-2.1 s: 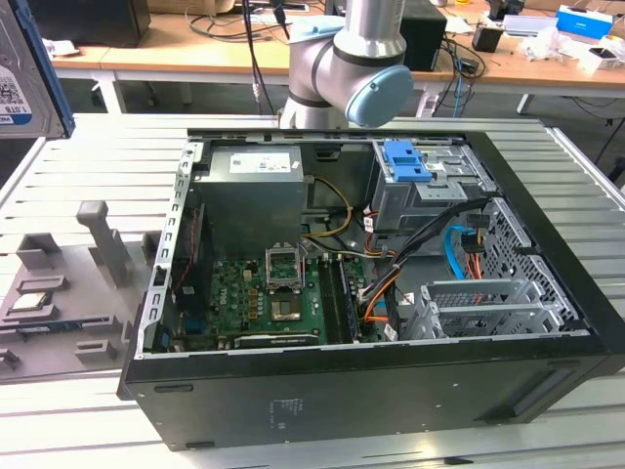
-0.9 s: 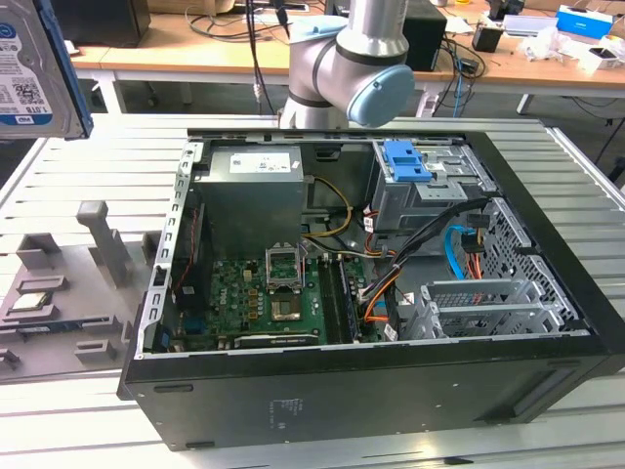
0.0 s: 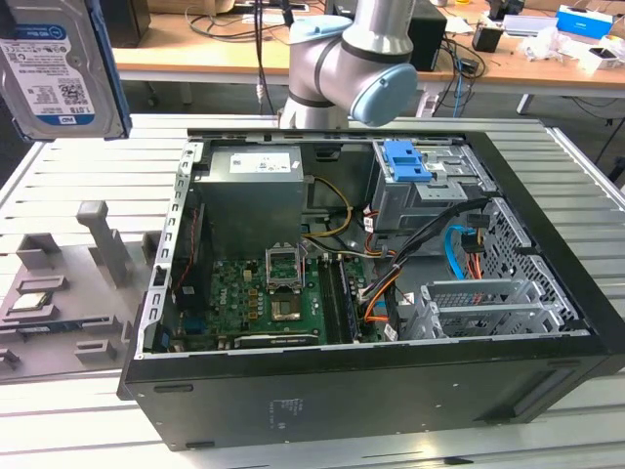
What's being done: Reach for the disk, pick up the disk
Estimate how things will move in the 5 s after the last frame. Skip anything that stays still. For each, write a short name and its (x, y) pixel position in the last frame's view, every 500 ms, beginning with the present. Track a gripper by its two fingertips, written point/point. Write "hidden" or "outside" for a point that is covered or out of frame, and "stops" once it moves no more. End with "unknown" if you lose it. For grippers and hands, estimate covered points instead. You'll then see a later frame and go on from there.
hard disk in blue caddy: (55, 63) (71, 63) (89, 63) (110, 63) (128, 63) (144, 63) (163, 63) (182, 62) (202, 62) (223, 62) (243, 62)
black two-finger gripper: (3, 39)/(18, 28) (21, 39)/(35, 28) (42, 39)/(55, 29) (68, 40)/(79, 29) (90, 40)/(100, 29) (109, 40)/(118, 29) (129, 41)/(137, 30) (151, 41)/(157, 30) (173, 41)/(178, 31) (194, 42)/(199, 31) (216, 42)/(219, 31)

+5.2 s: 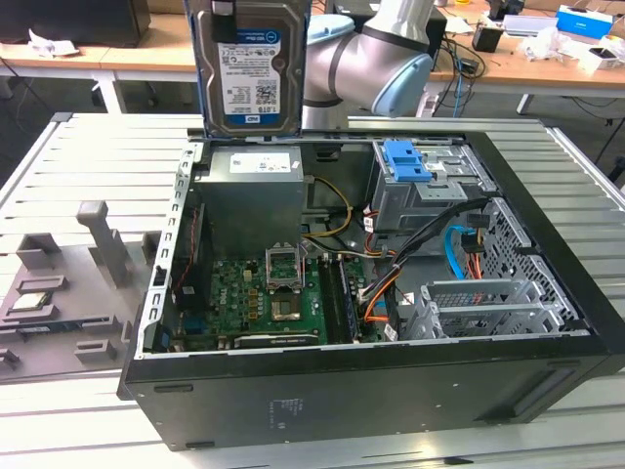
hard disk in blue caddy: (251, 62) (273, 62) (292, 62) (312, 62) (333, 62) (351, 62) (363, 63) (369, 63) (376, 63) (382, 64) (383, 65)
black two-finger gripper: (225, 42)/(228, 31) (248, 43)/(250, 33) (269, 44)/(270, 33) (290, 44)/(291, 34) (314, 45)/(313, 34) (334, 46)/(332, 35) (346, 46)/(344, 36) (354, 47)/(351, 36) (361, 47)/(358, 37) (367, 48)/(364, 37) (368, 50)/(365, 39)

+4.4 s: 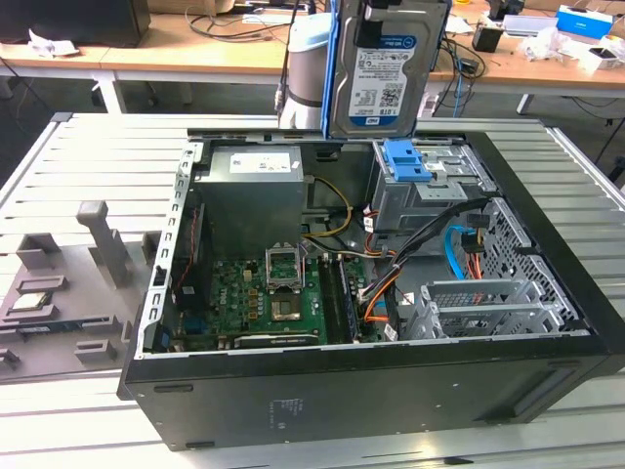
hard disk in blue caddy: (382, 64) (383, 65) (384, 67) (385, 68) (386, 70) (387, 72) (388, 74) (389, 76) (391, 79) (392, 82) (394, 85)
black two-finger gripper: (367, 48)/(364, 37) (368, 50)/(365, 39) (369, 51)/(366, 40) (369, 53)/(366, 42) (370, 54)/(367, 44) (371, 56)/(368, 45) (372, 58)/(369, 47) (373, 61)/(370, 49) (374, 64)/(371, 53) (376, 68)/(372, 56) (378, 71)/(374, 59)

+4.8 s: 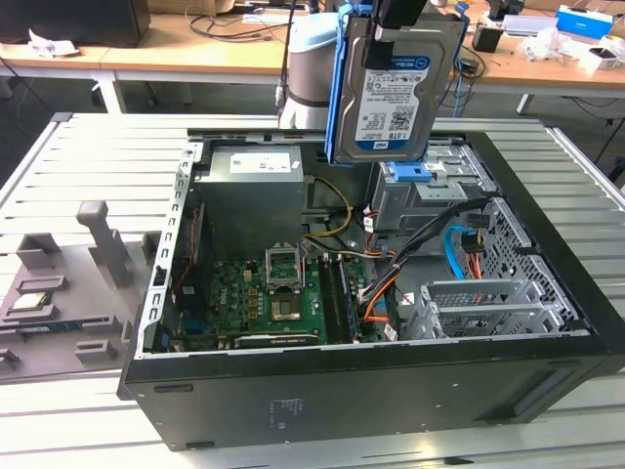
hard disk in blue caddy: (394, 84) (395, 88) (397, 91) (399, 95) (401, 98) (403, 101) (405, 104) (406, 107) (409, 112) (411, 117) (413, 121)
black two-finger gripper: (377, 69)/(373, 58) (379, 73)/(375, 61) (380, 77)/(376, 65) (382, 81)/(378, 68) (384, 84)/(380, 72) (385, 88)/(381, 75) (387, 91)/(383, 79) (389, 95)/(385, 82) (391, 100)/(386, 87) (393, 105)/(388, 91) (394, 109)/(390, 96)

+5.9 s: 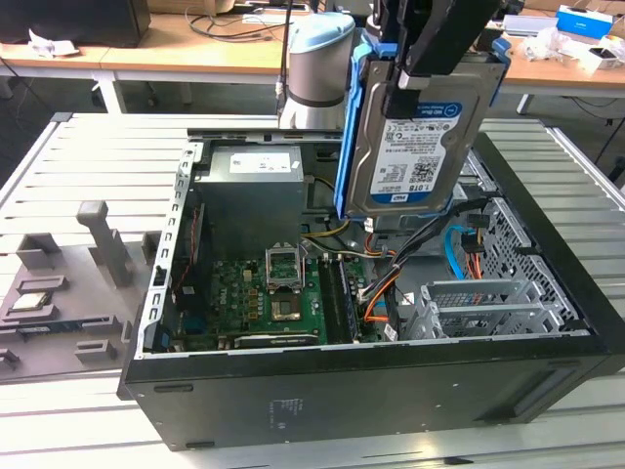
hard disk in blue caddy: (418, 130) (421, 134) (423, 139) (426, 144) (428, 149) (432, 157) (437, 166) (441, 174) (445, 181) (451, 184) (459, 185)
black two-finger gripper: (398, 118)/(394, 105) (401, 123)/(396, 109) (403, 128)/(398, 113) (405, 134)/(400, 119) (408, 140)/(402, 124) (411, 149)/(406, 133) (416, 158)/(410, 142) (420, 168)/(414, 151) (423, 176)/(417, 158) (430, 179)/(423, 162) (438, 180)/(431, 162)

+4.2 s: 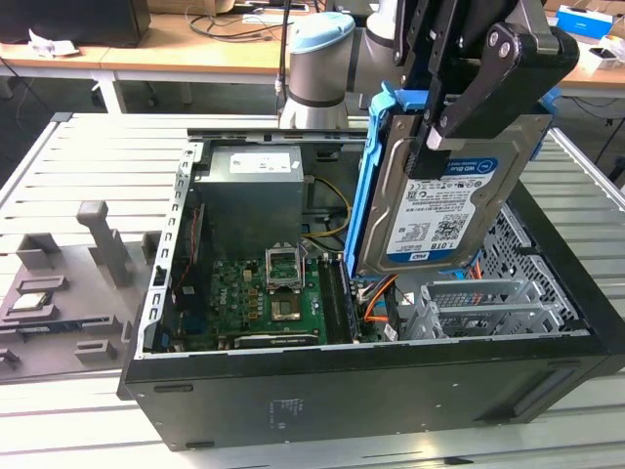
hard disk in blue caddy: (446, 184) (454, 184) (462, 185) (469, 185) (478, 186) (485, 190) (488, 194) (492, 197) (497, 199) (504, 202) (510, 205)
black two-finger gripper: (425, 179)/(418, 161) (433, 179)/(426, 162) (441, 180)/(434, 162) (449, 180)/(442, 163) (458, 181)/(450, 164) (467, 186)/(459, 168) (472, 191)/(463, 174) (477, 195)/(468, 177) (482, 197)/(473, 180) (490, 200)/(480, 182) (496, 202)/(486, 184)

